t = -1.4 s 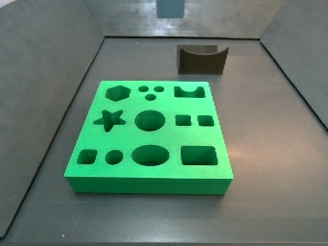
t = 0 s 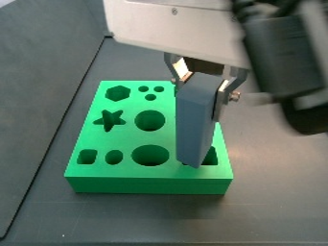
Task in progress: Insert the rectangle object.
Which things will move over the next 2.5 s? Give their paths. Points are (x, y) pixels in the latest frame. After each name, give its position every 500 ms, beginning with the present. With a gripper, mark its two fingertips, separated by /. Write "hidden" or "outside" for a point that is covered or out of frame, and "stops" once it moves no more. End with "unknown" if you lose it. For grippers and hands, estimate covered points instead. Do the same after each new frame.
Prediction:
blue rectangular block: (197, 120) (190, 123) (191, 127) (195, 128) (199, 128) (202, 128)
gripper: (216, 114)/(186, 105) (208, 124)/(186, 109) (199, 135)/(186, 116) (193, 133)/(188, 113) (205, 137)/(201, 117) (214, 135)/(211, 116)

